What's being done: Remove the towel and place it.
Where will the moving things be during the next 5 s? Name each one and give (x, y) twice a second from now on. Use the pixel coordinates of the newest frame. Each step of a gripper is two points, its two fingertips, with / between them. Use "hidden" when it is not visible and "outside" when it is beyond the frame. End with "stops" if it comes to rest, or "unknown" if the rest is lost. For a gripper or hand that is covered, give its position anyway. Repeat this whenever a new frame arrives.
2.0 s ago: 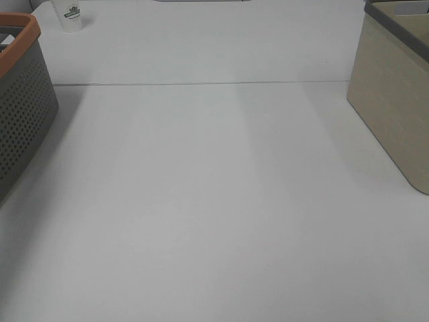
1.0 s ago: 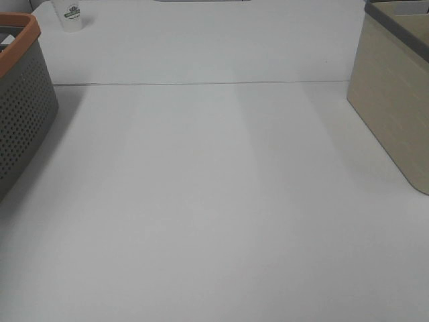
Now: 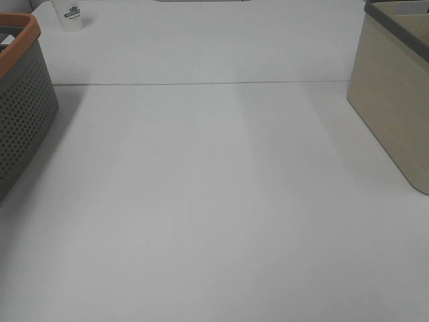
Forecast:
dark grey towel: hidden hidden hidden hidden (129, 30) (137, 58) (179, 70) stops
right gripper: outside outside outside outside outside outside (374, 98)/(384, 89) (292, 96)/(327, 70) (215, 122)/(249, 101) (143, 146)/(175, 129) (140, 143)/(169, 131)

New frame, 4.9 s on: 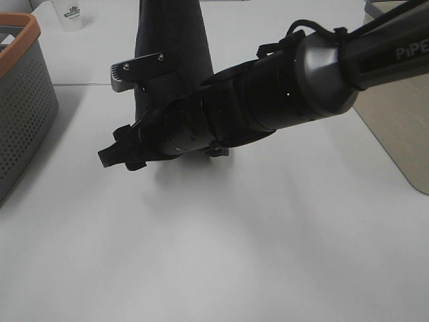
dark grey towel: (178, 70) (177, 70) (165, 71) (151, 72) (150, 77) (129, 93) (189, 75) (205, 56) (205, 49) (203, 42) (202, 52)
right gripper: (139, 144)/(171, 131) (147, 136)/(154, 133) (156, 118)/(161, 115) (166, 100)/(170, 95) (147, 88)/(151, 82) (169, 141)/(172, 136) (258, 52)/(261, 47) outside outside outside (281, 36)/(283, 32)

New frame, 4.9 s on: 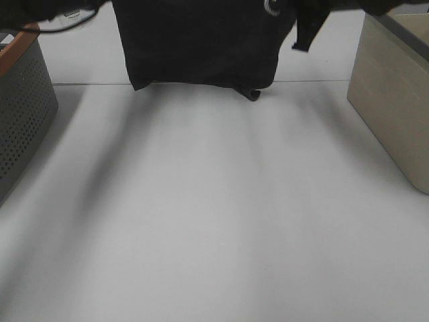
dark grey towel: (201, 37) (203, 95) (201, 136) (200, 153) (199, 165) stops
left gripper: outside (137, 131)/(135, 127) (127, 167)/(126, 163) (120, 190)/(115, 184) (117, 181)/(98, 165) (119, 131)/(100, 113) outside outside outside outside outside
right gripper: (282, 12)/(284, 8) (281, 100)/(283, 96) (286, 165)/(287, 161) (292, 196)/(295, 189) (303, 204)/(315, 187) (306, 160)/(323, 144) outside outside outside outside outside

